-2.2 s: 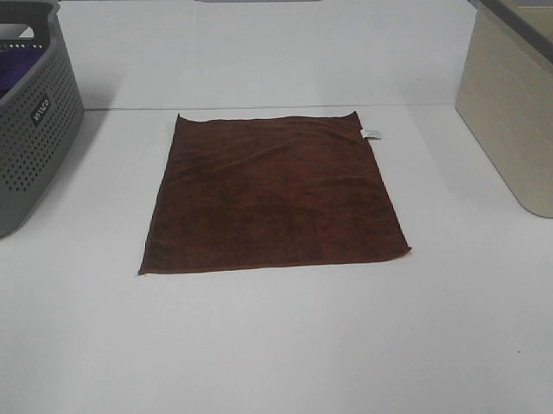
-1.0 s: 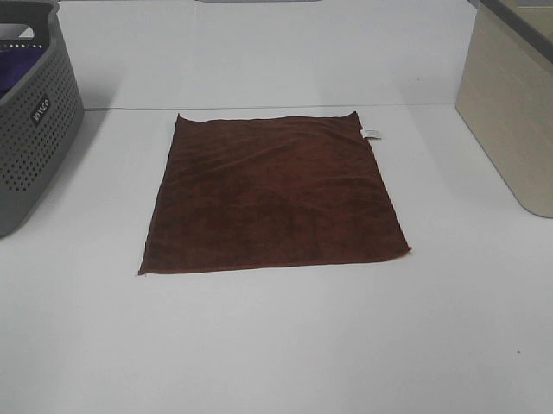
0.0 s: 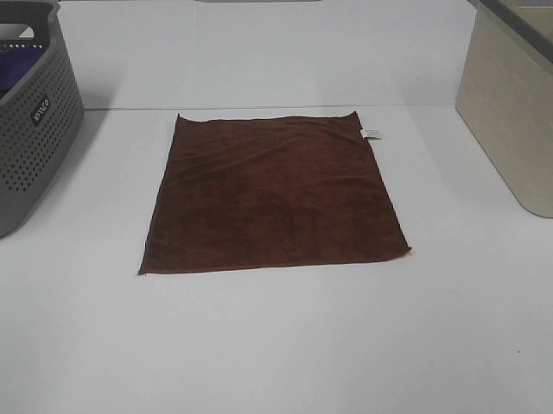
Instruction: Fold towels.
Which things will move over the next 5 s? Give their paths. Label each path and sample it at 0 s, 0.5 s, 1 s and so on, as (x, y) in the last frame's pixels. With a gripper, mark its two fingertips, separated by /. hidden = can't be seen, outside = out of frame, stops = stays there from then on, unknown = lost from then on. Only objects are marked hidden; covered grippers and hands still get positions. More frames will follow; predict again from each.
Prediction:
left gripper: outside outside outside outside outside outside outside (59, 153)/(10, 152) (125, 196)/(59, 205) (144, 224)/(86, 247) (154, 227)/(104, 259)
right gripper: outside outside outside outside outside outside outside (511, 94)/(545, 110) (446, 111)/(509, 132) (411, 178)/(466, 203) (400, 205)/(447, 232)

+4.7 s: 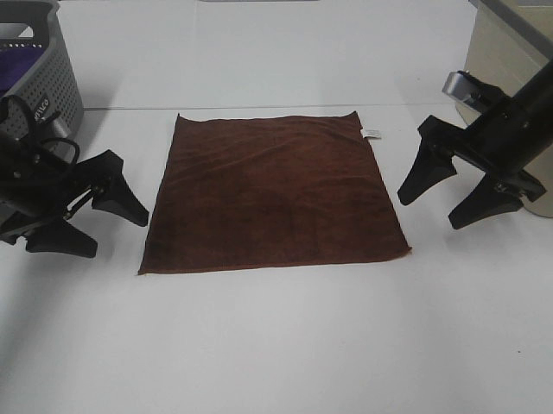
brown towel: (273, 195) (273, 195) (273, 195) (273, 195) (270, 190) (269, 195) (269, 216) (270, 223) (270, 185) (271, 180) (274, 176)
left gripper: (146, 223)/(94, 254) (161, 230)/(113, 263) (170, 224)/(128, 256) (177, 221)/(138, 255) (188, 236)/(162, 257) (166, 259)/(161, 265) (151, 285)/(143, 293) (142, 276)/(134, 283) (155, 161)/(148, 167) (161, 155)/(154, 160) (168, 149)/(157, 154)
right gripper: (402, 203)/(454, 227) (399, 207)/(442, 236) (404, 225)/(446, 250) (386, 216)/(421, 247) (365, 227)/(388, 248) (379, 250)/(384, 256) (395, 275)/(402, 282) (405, 280)/(412, 287) (386, 149)/(393, 155) (375, 144)/(382, 149) (366, 139)/(375, 144)

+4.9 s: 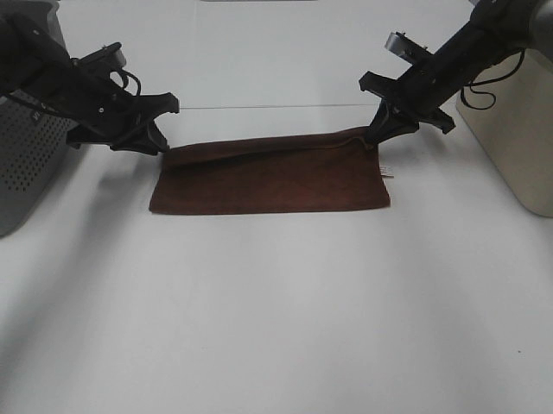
brown towel: (273, 176) (276, 177) (280, 179) (280, 179) (280, 179) (268, 176) (241, 171) (271, 161) (284, 167) (293, 171) (295, 172)
left gripper: (167, 149)/(159, 154) (175, 147)/(146, 160) (183, 146)/(133, 166) (186, 150)/(141, 175) (213, 153)/(177, 173) (189, 153)/(182, 157) (166, 128)/(159, 130) (248, 95)/(241, 98) (297, 112)/(290, 116) (322, 107)/(302, 119) (265, 93)/(239, 111)
right gripper: (365, 139)/(372, 144) (369, 136)/(399, 145) (372, 134)/(426, 147) (385, 145)/(445, 152) (385, 145)/(446, 153) (387, 145)/(446, 153) (388, 144)/(447, 153) (388, 144)/(448, 153) (388, 141)/(447, 149) (390, 126)/(450, 135) (341, 85)/(386, 114)

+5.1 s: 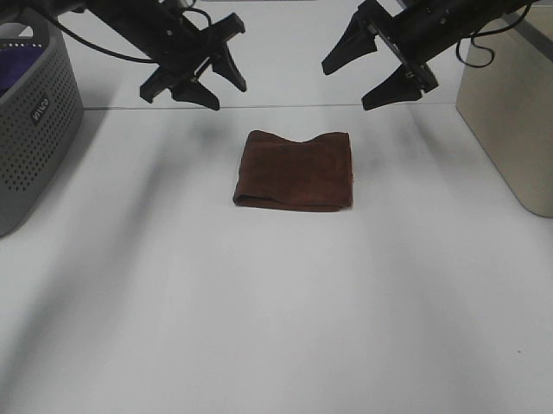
brown towel: (295, 172) (296, 172) (298, 172) (300, 173) (303, 173) stops
right gripper: (325, 72)/(365, 108) (316, 101)/(355, 134) (308, 130)/(345, 160) (320, 138)/(361, 163) (374, 105)/(429, 124) (429, 81)/(500, 93) outside outside outside outside outside

